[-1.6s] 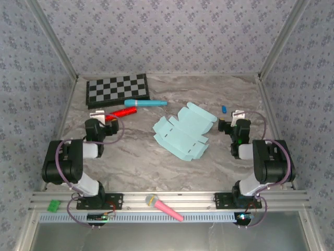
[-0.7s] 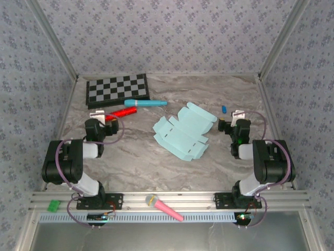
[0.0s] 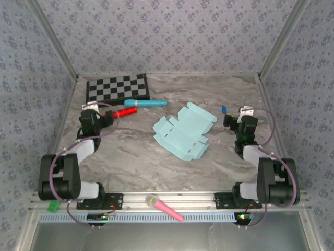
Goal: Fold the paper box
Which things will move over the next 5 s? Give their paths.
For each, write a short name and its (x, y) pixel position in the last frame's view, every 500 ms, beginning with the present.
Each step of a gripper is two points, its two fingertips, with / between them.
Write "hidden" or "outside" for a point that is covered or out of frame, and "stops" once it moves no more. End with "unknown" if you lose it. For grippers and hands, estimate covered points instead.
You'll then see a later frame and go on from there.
light blue paper box: (185, 132) (185, 132) (185, 132) (185, 132) (184, 131) (180, 130) stops
robot's left gripper: (89, 116)/(107, 112) (135, 116)/(147, 116) (173, 125)/(173, 125) (174, 136)/(175, 136) (168, 128)/(169, 128) (174, 118)/(176, 118) (166, 118)/(173, 119) (168, 124)/(170, 124) (175, 119)/(178, 119) (173, 112)/(179, 113) (159, 97)/(166, 96)
robot's right gripper: (230, 115)/(248, 118) (213, 107)/(226, 109) (197, 112)/(199, 112) (198, 120)/(199, 121) (199, 131)/(201, 131) (187, 142)/(189, 142) (191, 132)/(194, 132) (190, 140)/(193, 140) (182, 144)/(185, 144) (182, 129)/(185, 130) (182, 117)/(183, 117)

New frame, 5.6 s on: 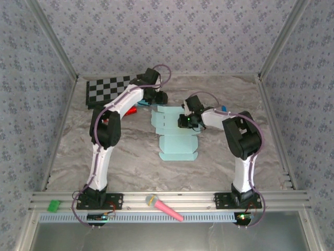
robot's left gripper: (157, 102)/(164, 102) (156, 105)/(164, 105) (155, 110)/(162, 110) (162, 110)/(167, 111) (164, 110)/(169, 110) (159, 105)/(166, 107) (147, 126)/(157, 126) (154, 131)/(163, 130) (151, 132)/(162, 131) (158, 132)/(167, 132) (163, 132)/(171, 132)

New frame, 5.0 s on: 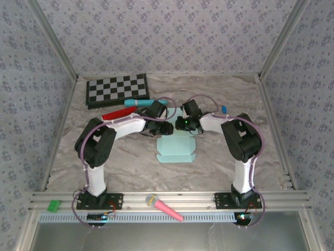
light blue paper box: (177, 133) (177, 135) (177, 135) (177, 135) (176, 135) (176, 135) (176, 135) (175, 135) (175, 135) (175, 131) (174, 126)
robot's left gripper: (163, 132)/(171, 132) (160, 126)/(169, 126) (174, 133)/(174, 133) (169, 142)/(169, 142) (168, 142)/(168, 143) (168, 143)/(168, 143) (167, 143)/(168, 143) (167, 143)/(167, 143) (167, 143)/(167, 143) (167, 142)/(167, 143) (158, 138)/(163, 139)
robot's right gripper: (177, 127)/(178, 127) (177, 128)/(179, 128) (186, 110)/(190, 110) (182, 107)/(189, 106) (180, 108)/(187, 106) (178, 111)/(185, 110) (178, 112)/(183, 111) (178, 113)/(182, 112) (179, 114)/(182, 111) (180, 113)/(181, 112) (184, 105)/(184, 105)

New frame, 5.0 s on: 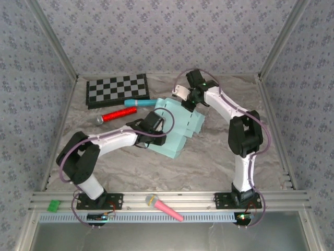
robot's left gripper: (158, 138)/(163, 139) (157, 144)/(157, 144) (157, 143)/(157, 143) (158, 142)/(158, 142) (155, 139)/(157, 139) (133, 124)/(141, 123) (127, 116)/(137, 115) (135, 116)/(143, 115) (142, 117)/(149, 116) (147, 118)/(154, 118) (153, 119)/(159, 120)
robot's right gripper: (184, 105)/(184, 105) (182, 105)/(182, 105) (180, 110)/(180, 110) (177, 113)/(177, 113) (177, 112)/(177, 112) (176, 110)/(177, 110) (176, 110)/(176, 110) stops

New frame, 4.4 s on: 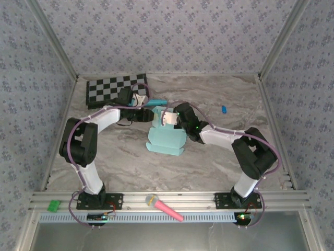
robot's left gripper: (146, 118)/(153, 118) (152, 120)/(158, 120) (153, 123)/(159, 124) (152, 118)/(158, 120) (152, 117)/(158, 119) (148, 115)/(156, 117) (154, 113)/(161, 116) (155, 113)/(160, 115) (155, 113)/(157, 114) stops
robot's right gripper: (174, 112)/(174, 111) (174, 112)/(174, 112) (174, 112)/(174, 112) (174, 112)/(174, 112) (173, 112)/(173, 112) (173, 112)/(173, 112) (173, 112)/(173, 112) (173, 113)/(173, 112) (173, 112)/(173, 111) (172, 112)/(173, 111) (172, 111)/(178, 102)

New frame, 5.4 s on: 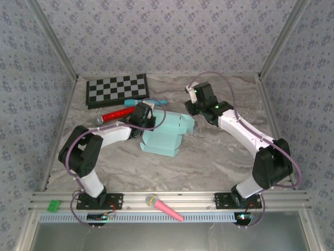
light blue paper box: (165, 130) (164, 130) (164, 130) (164, 129) (163, 129) (162, 113) (166, 106) (166, 104) (165, 102) stops
robot's left gripper: (150, 119)/(151, 119) (149, 120)/(150, 120) (149, 120)/(150, 120) (148, 120)/(149, 120) (147, 119)/(147, 119) (142, 106)/(143, 106) (146, 98)/(147, 98) (146, 98)/(147, 98) (144, 98)/(145, 97) stops
robot's right gripper: (188, 105)/(194, 102) (187, 110)/(189, 110) (184, 113)/(184, 113) (180, 115)/(180, 115) (185, 109)/(187, 109) (205, 116)/(209, 118) (194, 105)/(197, 108) (186, 100)/(188, 104) (185, 97)/(186, 100) (182, 97)/(183, 100) (177, 101)/(179, 104)

